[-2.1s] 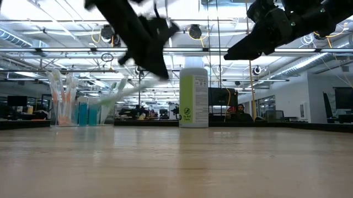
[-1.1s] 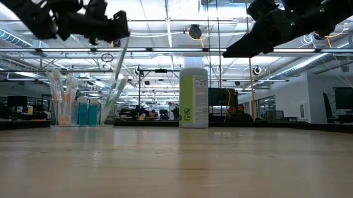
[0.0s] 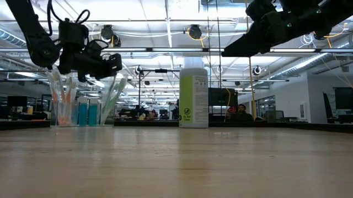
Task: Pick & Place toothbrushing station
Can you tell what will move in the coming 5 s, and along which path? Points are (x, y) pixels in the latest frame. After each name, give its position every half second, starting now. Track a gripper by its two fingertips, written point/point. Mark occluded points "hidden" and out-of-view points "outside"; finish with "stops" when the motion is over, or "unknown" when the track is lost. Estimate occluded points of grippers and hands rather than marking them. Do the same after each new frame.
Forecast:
robot's left gripper: (117, 74)/(117, 73) (117, 84)/(118, 84) (116, 86)/(121, 84) (114, 80)/(126, 75) (107, 64)/(118, 56) (109, 35)/(109, 18) (90, 27)/(81, 8) (87, 41)/(76, 26) (87, 44)/(76, 30) (88, 47)/(77, 33) (88, 50)/(78, 36)
robot's right gripper: (226, 50)/(223, 53) (226, 50)/(223, 53) (226, 50)/(223, 53) (226, 50)/(223, 53) (226, 50)/(223, 53) (236, 29)/(233, 38) (256, 24)/(251, 35) (281, 9)/(269, 24) (292, 9)/(278, 24) (289, 25)/(275, 38) (288, 32)/(275, 44)

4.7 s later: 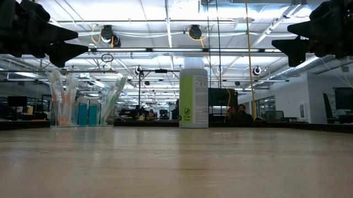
robot's right gripper: (288, 30)/(275, 42) (289, 38)/(275, 49) (289, 44)/(275, 54) stops

